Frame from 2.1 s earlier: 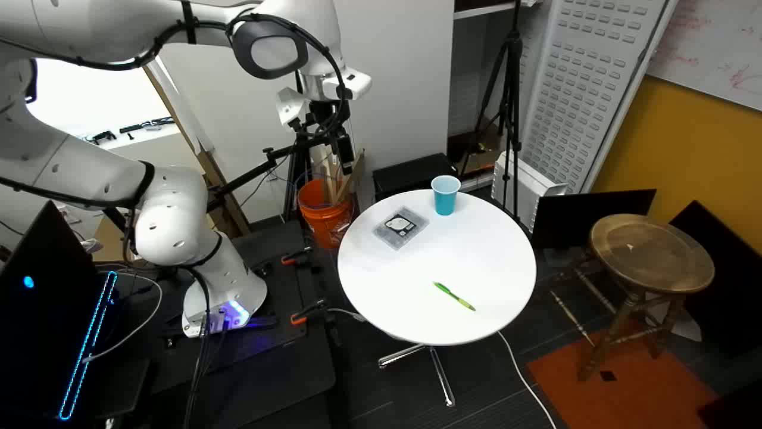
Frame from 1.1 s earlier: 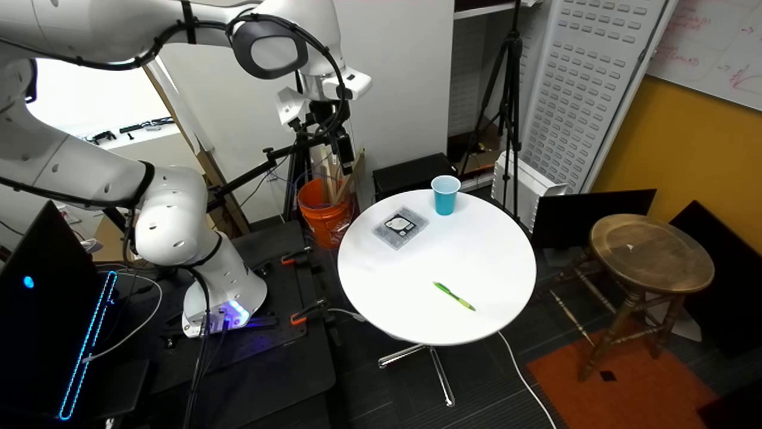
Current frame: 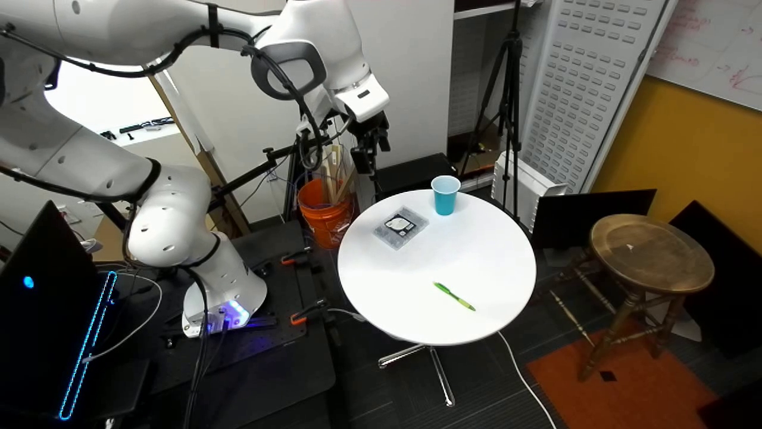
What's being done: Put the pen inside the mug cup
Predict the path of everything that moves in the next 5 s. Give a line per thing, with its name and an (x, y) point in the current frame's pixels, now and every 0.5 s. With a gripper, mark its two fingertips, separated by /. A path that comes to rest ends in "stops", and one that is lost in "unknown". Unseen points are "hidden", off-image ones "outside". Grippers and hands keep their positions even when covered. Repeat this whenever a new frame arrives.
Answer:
gripper: (378, 178)/(387, 151) (394, 205)/(414, 178) (409, 241)/(432, 216) (423, 269)/(446, 245) (426, 270)/(447, 246) (429, 277)/(450, 253) (439, 285)/(461, 263) (446, 292)/(468, 271) (452, 300)/(471, 283) (456, 300)/(470, 289) (457, 299)/(466, 292)

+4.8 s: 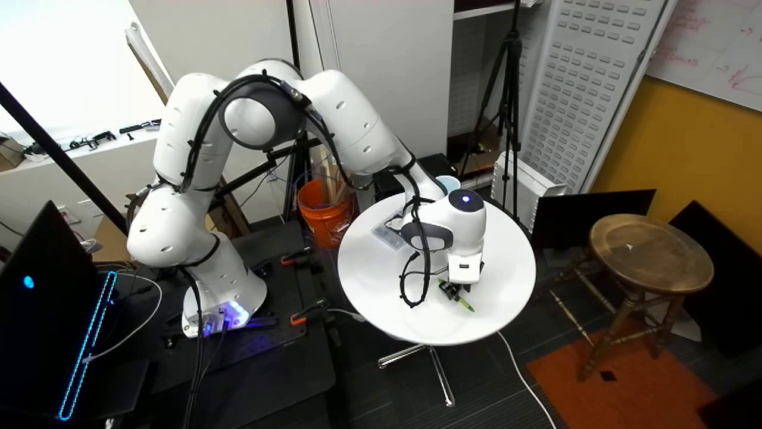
green pen: (456, 296) (459, 292) (463, 285) (468, 264) (469, 245) (464, 221) (454, 200) (448, 187) (446, 175) stops
gripper: (456, 300)/(467, 291) (460, 297)/(463, 295) (462, 292)/(465, 290) (468, 263)/(470, 261) (474, 251)/(476, 249) (465, 222)/(467, 221) (455, 199)/(458, 198) (452, 186)/(454, 185) (448, 173)/(450, 172) (457, 167)/(459, 166) (460, 172)/(462, 170)

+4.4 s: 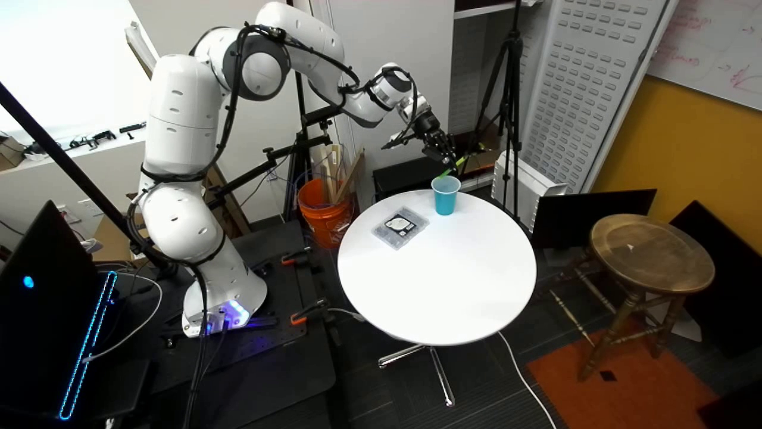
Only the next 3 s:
gripper: (454, 168)/(456, 166) (461, 170)/(462, 169) (455, 177)/(457, 175) (447, 178)/(455, 172) (441, 178)/(457, 166) (438, 179)/(459, 167) (435, 183)/(459, 170)

